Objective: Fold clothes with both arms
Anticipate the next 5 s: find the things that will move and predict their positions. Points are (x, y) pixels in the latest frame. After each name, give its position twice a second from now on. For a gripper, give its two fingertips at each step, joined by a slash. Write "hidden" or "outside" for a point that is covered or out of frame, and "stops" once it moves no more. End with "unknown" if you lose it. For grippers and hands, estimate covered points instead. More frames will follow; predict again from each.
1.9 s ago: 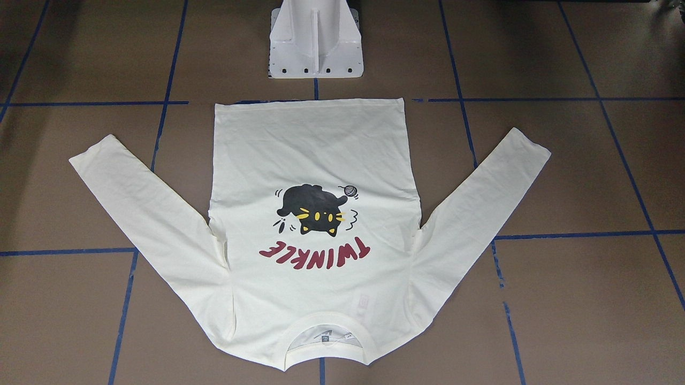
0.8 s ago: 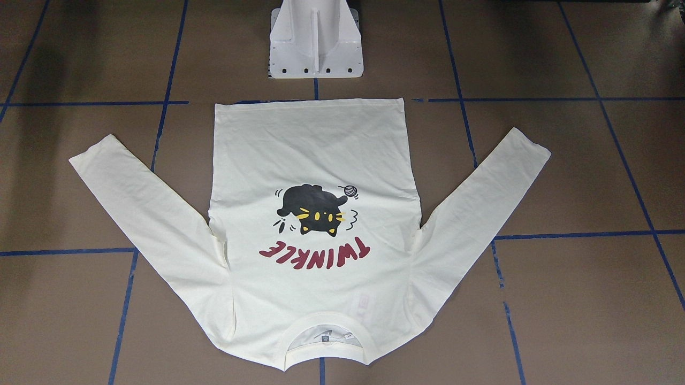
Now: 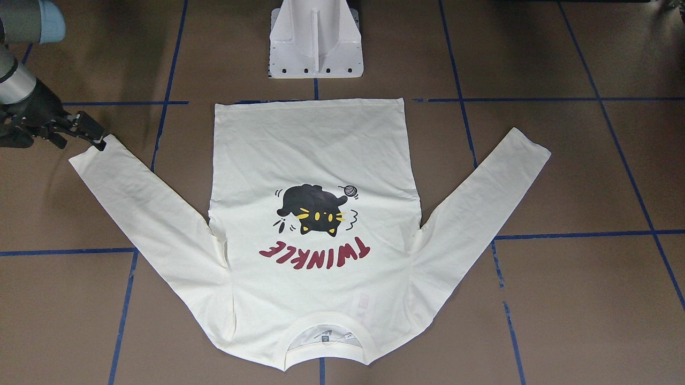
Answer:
robot's right gripper: (101, 149)/(65, 147) (112, 155)/(77, 150) (113, 157)/(78, 152) (112, 156)/(76, 151) (108, 152)/(73, 148) (108, 155)/(74, 149) (111, 153)/(76, 148) (113, 149)/(79, 145) (112, 150)/(79, 146) (105, 150)/(98, 149) (104, 154)/(103, 154)

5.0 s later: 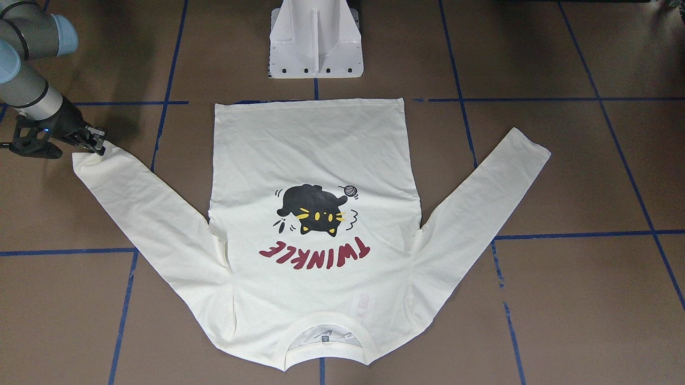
white long-sleeve cat shirt: (312, 229) (321, 230) (330, 231) (335, 232) stops
robot's left gripper: outside outside outside outside outside outside outside/(683, 169) (620, 153)/(589, 159) (546, 139)/(521, 149) (546, 142)/(524, 155) (545, 142)/(523, 155)
robot's right gripper: (103, 153)/(103, 153) (149, 181)/(149, 181) (254, 229)/(253, 229) (404, 250)/(403, 250) (440, 224)/(439, 224) (456, 215)/(420, 226) (412, 213)/(367, 220) (293, 220)/(247, 222) (192, 221)/(144, 227) (175, 217)/(128, 224) (176, 216)/(128, 223)

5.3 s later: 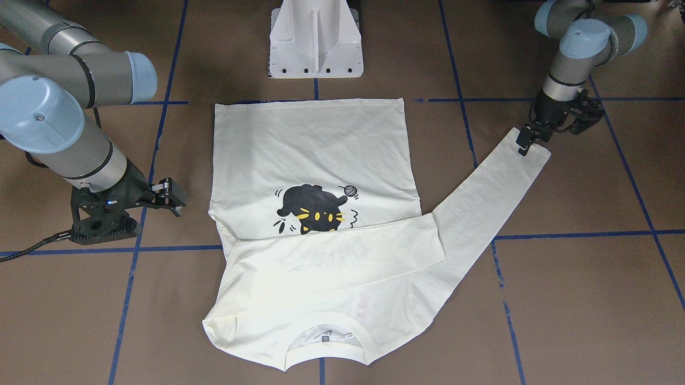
white long-sleeve cat shirt: (337, 231) (337, 231) (337, 231) (337, 232) (336, 232) (330, 234) (323, 234) stops
robot's left gripper: (544, 142)/(522, 155) (538, 146)/(526, 153) (530, 147)/(526, 150) (517, 143)/(516, 143) (524, 167)/(523, 168) (485, 197)/(484, 197) (360, 219)/(359, 219) (280, 239)/(278, 239) (242, 258)/(232, 259) (273, 249)/(232, 251) (353, 220)/(311, 218)
robot's right gripper: (177, 214)/(130, 221) (179, 213)/(131, 221) (178, 213)/(130, 221) (168, 216)/(120, 223) (130, 198)/(82, 202) (98, 185)/(53, 188) (86, 183)/(41, 186) (85, 183)/(41, 186) (86, 184)/(41, 187) (94, 187)/(50, 190) (156, 171)/(115, 172)

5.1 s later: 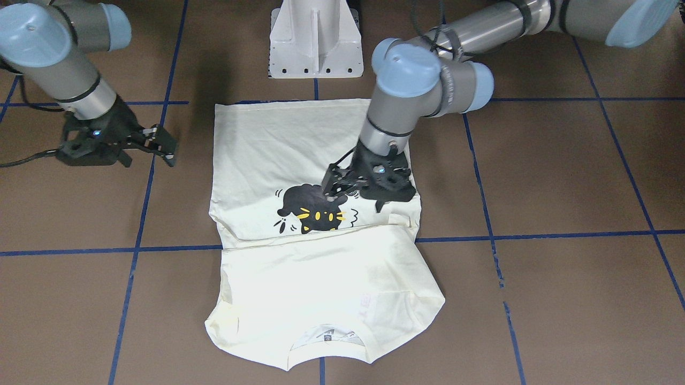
robot's left gripper: (383, 207)/(341, 204) (460, 161)/(419, 154) (464, 153)/(424, 145) (462, 153)/(422, 145) (461, 153)/(421, 145) (461, 153)/(421, 145) (460, 154)/(420, 147) (443, 143)/(407, 141) (413, 114)/(382, 120) (408, 102)/(383, 109) (410, 101)/(389, 108)
robot's right gripper: (177, 163)/(137, 163) (233, 127)/(199, 125) (233, 109)/(201, 107) (235, 112)/(203, 109) (234, 114)/(204, 111) (233, 115)/(219, 114) (230, 115)/(223, 114) (228, 114)/(228, 114) (229, 112)/(228, 112) stops

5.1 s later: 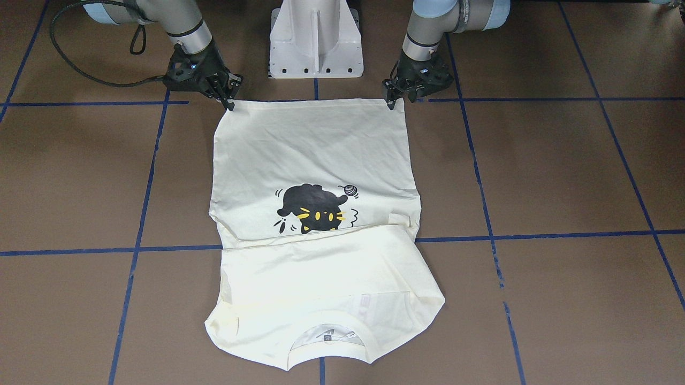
white long-sleeve cat shirt: (319, 234) (319, 234) (319, 234) (319, 234) (319, 234) (319, 232) (318, 209) (317, 171) (316, 166) (317, 192) (318, 206)
robot's left gripper: (410, 102)/(390, 109) (410, 104)/(393, 110) (407, 103)/(394, 108) (405, 102)/(394, 105) (398, 103)/(398, 103) (396, 87)/(395, 88) (398, 58)/(398, 58) (401, 20)/(400, 20) (399, 23)/(399, 23) (410, 72)/(409, 72) (441, 143)/(440, 143)
robot's right gripper: (233, 110)/(232, 110) (232, 111)/(232, 111) (231, 112)/(231, 112) (230, 112)/(229, 112) (229, 113)/(228, 113) (229, 105)/(228, 105) (225, 69)/(224, 70) (212, 31)/(211, 31) (213, 66)/(212, 67) (184, 132)/(184, 133) (198, 198)/(197, 198)

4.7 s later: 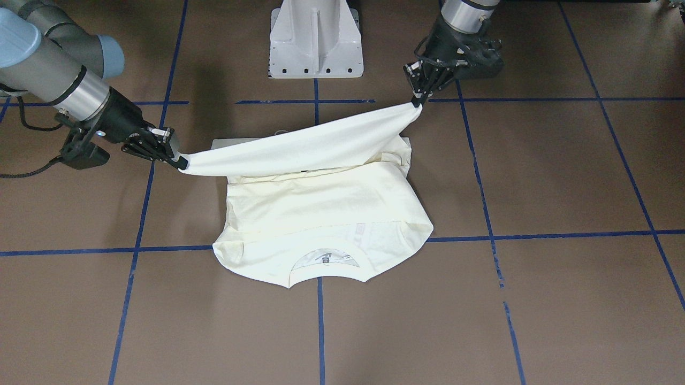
white long-sleeve cat shirt: (318, 203) (318, 208) (319, 212) (319, 212) (319, 212) (319, 212) (319, 212) (319, 212) (317, 209) (306, 197) (296, 184)
robot's left gripper: (415, 104)/(415, 104) (449, 172)/(448, 173) (446, 219)/(445, 219) (442, 228)/(441, 228) (441, 228)/(438, 229) (456, 223)/(429, 231) (459, 218)/(425, 228) (456, 215)/(422, 225) stops
robot's right gripper: (185, 163)/(184, 163) (203, 219)/(203, 219) (204, 249)/(203, 249) (207, 256)/(207, 256) (217, 253)/(212, 252) (230, 243)/(199, 240) (235, 187)/(204, 188) (231, 174)/(201, 176) (230, 174)/(214, 175) (225, 170)/(225, 170) (220, 135)/(220, 135)

